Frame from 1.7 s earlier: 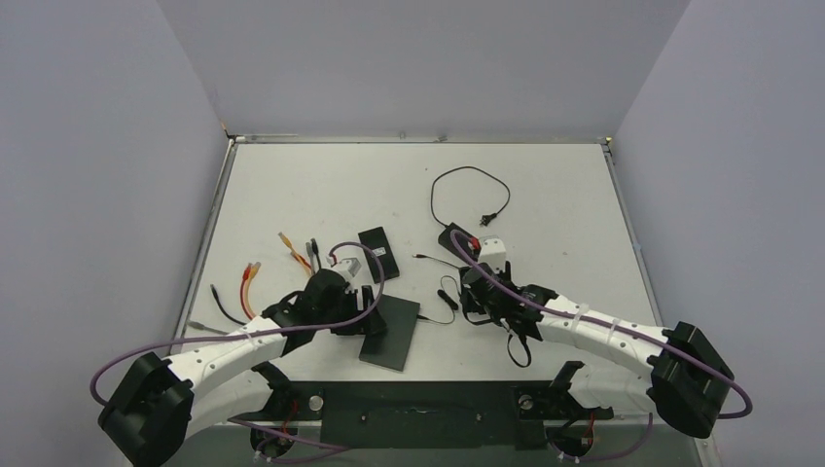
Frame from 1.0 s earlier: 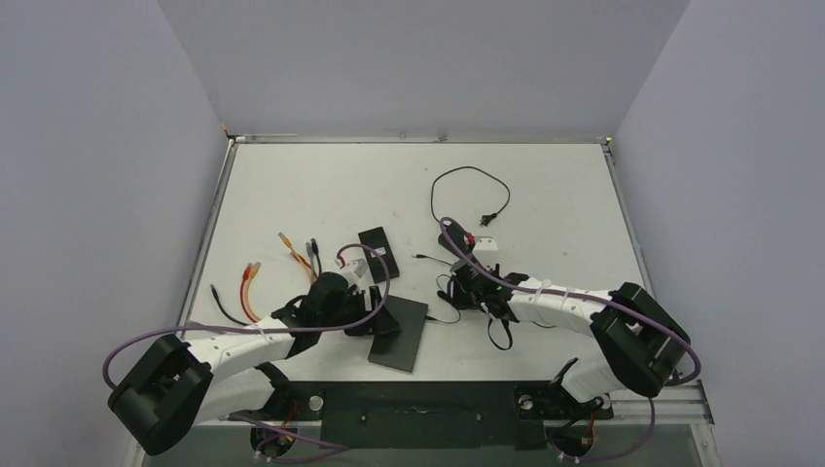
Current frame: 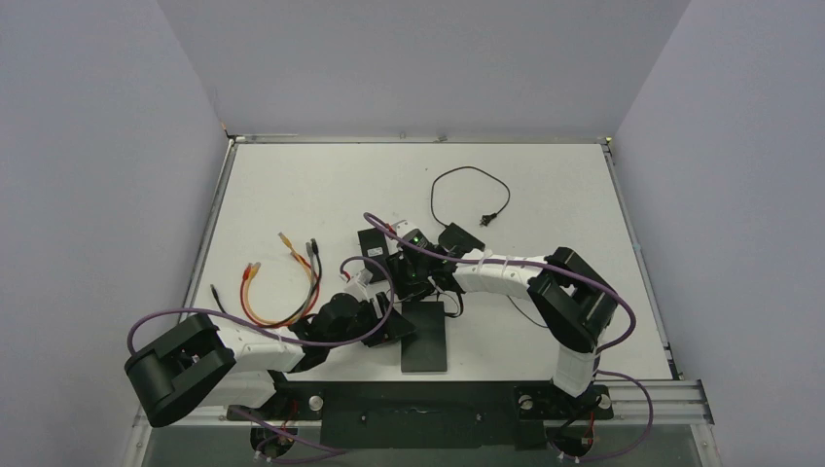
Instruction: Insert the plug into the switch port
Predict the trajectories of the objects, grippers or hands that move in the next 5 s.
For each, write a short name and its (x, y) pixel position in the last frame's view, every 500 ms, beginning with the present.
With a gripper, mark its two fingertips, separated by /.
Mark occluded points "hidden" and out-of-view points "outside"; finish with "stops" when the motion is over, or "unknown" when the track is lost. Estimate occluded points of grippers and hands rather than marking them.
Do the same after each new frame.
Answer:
flat dark network switch: (423, 337) (453, 332) (464, 330) (465, 329) (464, 329) (451, 332) (421, 343) (419, 342) (418, 341) (424, 337) (432, 331)
robot's left gripper: (401, 331)/(415, 326) (432, 323)/(445, 319) (441, 318)/(455, 316) (425, 311)/(441, 312) (417, 315)/(434, 317) (413, 319)/(430, 320) (382, 307)/(400, 307) (367, 306)/(389, 306) (373, 311)/(397, 310) (382, 310)/(407, 311) (390, 305)/(414, 307)
robot's right gripper: (396, 291)/(413, 281) (428, 272)/(451, 265) (480, 299)/(500, 299) (482, 302)/(501, 305) (473, 296)/(491, 299) (446, 294)/(463, 295) (396, 310)/(410, 304) (412, 302)/(427, 294) (422, 368)/(423, 366) (422, 385)/(424, 382) (435, 367)/(437, 365)

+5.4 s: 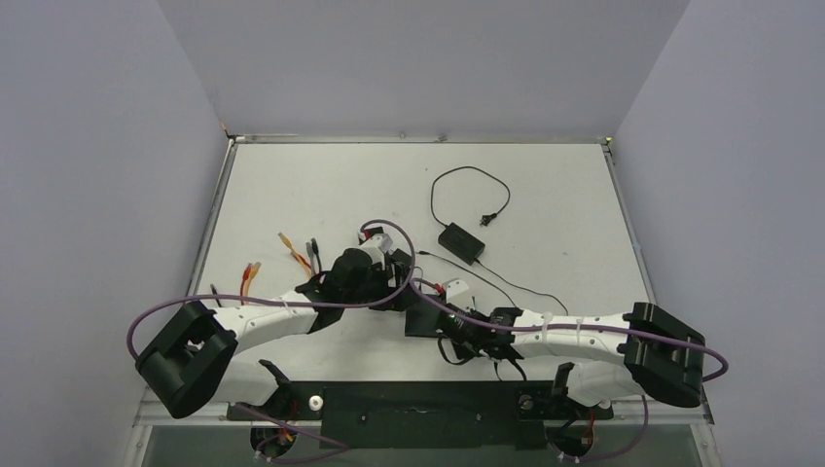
flat dark network switch: (437, 317) (440, 314) (441, 313) (440, 314) (437, 315) (425, 320) (416, 320) stops
small black power adapter: (404, 259) hidden hidden hidden hidden hidden (394, 276) stops
robot's left gripper: (395, 296)/(419, 298) (420, 272)/(443, 276) (435, 272)/(457, 275) (434, 280)/(453, 284) (425, 298)/(444, 304) (404, 312)/(423, 318) (381, 325)/(402, 330) (351, 301)/(380, 304) (305, 275)/(336, 265) (279, 261)/(307, 245) (279, 256)/(303, 241)
robot's right gripper: (459, 344)/(461, 343) (477, 338)/(480, 337) (465, 339)/(468, 339) (462, 335)/(465, 335) (462, 331)/(465, 331) (450, 327)/(453, 326) (437, 325)/(441, 324) (426, 299)/(445, 293) (411, 284)/(432, 277) (417, 301)/(437, 292) (426, 309)/(445, 301)

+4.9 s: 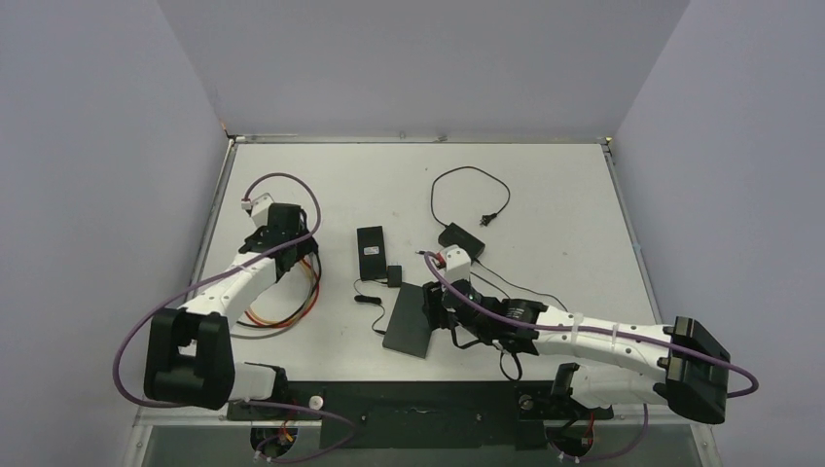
yellow ethernet cable: (280, 286) (280, 286) (280, 278) (281, 262) (292, 216) (302, 203) (376, 257) (407, 288) (421, 298) (434, 307) (446, 318)
robot's left gripper: (278, 260)/(303, 244) (279, 244)/(297, 233) (289, 242)/(292, 240) (280, 210)/(284, 208) (260, 159)/(265, 156) (281, 146)/(286, 144) (370, 200)/(374, 199) (405, 231)/(409, 231) (408, 234)/(412, 233) (397, 248)/(410, 250) (403, 271)/(411, 281)
robot's right gripper: (424, 308)/(443, 300) (432, 312)/(451, 304) (434, 311)/(451, 304) (435, 311)/(453, 303) (439, 310)/(457, 303) (444, 288)/(463, 278) (436, 274)/(454, 259) (406, 268)/(424, 252) (403, 260)/(407, 257) (418, 263)/(421, 260) (437, 296)/(439, 292)

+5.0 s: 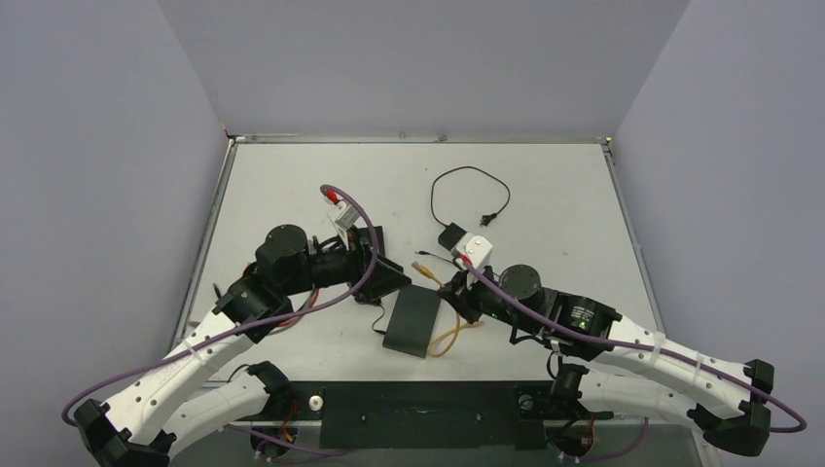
yellow ethernet cable: (447, 316) (442, 350) (441, 362) (438, 362) (436, 361) (436, 360) (441, 357) (445, 355) stops
robot's left gripper: (402, 268)/(410, 277) (402, 290)/(406, 303) (397, 306)/(400, 320) (395, 309)/(398, 322) (396, 312)/(397, 319) (396, 314)/(397, 316) (402, 305)/(403, 306) (400, 300)/(401, 301) stops
robot's right gripper: (437, 291)/(440, 288) (434, 334)/(435, 330) (430, 342)/(430, 338) (427, 341)/(427, 337) (423, 339)/(424, 336) (423, 338)/(424, 334) (430, 321)/(438, 301) (424, 329)/(430, 307) (412, 321)/(419, 299) (409, 316)/(412, 307) (411, 314)/(412, 308)

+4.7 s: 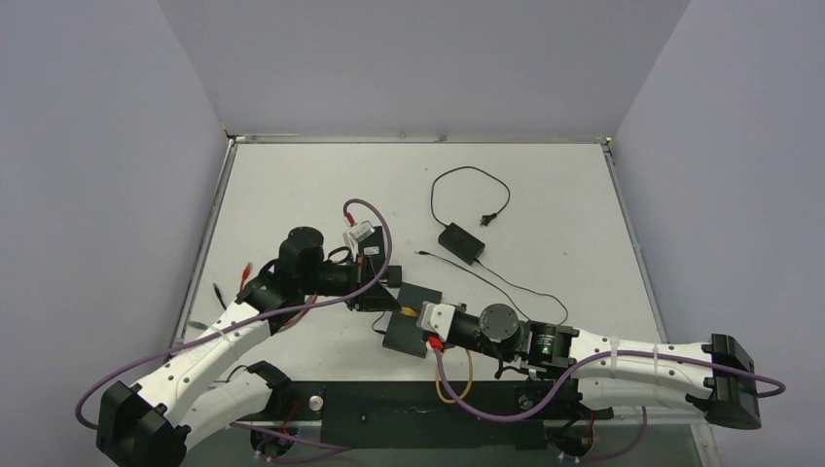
yellow ethernet cable: (446, 357) (450, 354) (448, 395) (447, 408) (446, 413) (435, 407) (432, 404) stops
robot's left gripper: (400, 305)/(401, 305) (381, 280)/(388, 282) (375, 273)/(385, 274) (379, 275)/(389, 275) (382, 284)/(391, 282) (371, 296)/(383, 294) (370, 305)/(382, 302) (369, 307)/(381, 304) (371, 309)/(383, 306) (383, 313)/(395, 312) (383, 313)/(394, 313)
robot's right gripper: (410, 315)/(411, 310) (419, 312)/(421, 306) (409, 343)/(410, 336) (419, 374)/(420, 369) (431, 357)/(434, 353) (440, 353)/(444, 350) (440, 358)/(444, 355) (428, 358)/(432, 355) stops

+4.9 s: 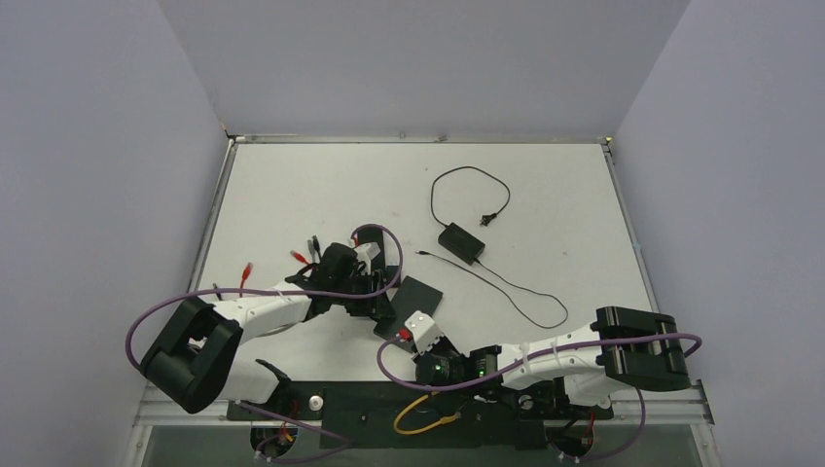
flat dark network switch: (407, 312) (407, 312) (407, 312) (407, 312) (406, 312) (406, 312) (405, 312) (404, 312) (404, 312) (403, 311) (410, 292)
yellow ethernet cable: (428, 404) (428, 404) (428, 402) (428, 401) (428, 400) (428, 399) (428, 397) (429, 395) (431, 394) (432, 393) (432, 384)
robot's left gripper: (383, 313)/(394, 313) (383, 314)/(394, 314) (383, 314)/(394, 314) (381, 313)/(393, 313) (381, 312)/(393, 313) (381, 313)/(393, 313) (380, 313)/(392, 314) (379, 315)/(391, 317) (380, 315)/(392, 316) (378, 315)/(392, 316) (367, 288)/(388, 287)
robot's right gripper: (428, 353)/(431, 350) (426, 354)/(430, 350) (425, 354)/(428, 350) (422, 354)/(426, 350) (422, 354)/(426, 350) (423, 353)/(426, 349) (422, 350)/(425, 346) (421, 348)/(424, 344) (422, 346)/(424, 341) (422, 344)/(425, 340) (427, 325)/(430, 321)

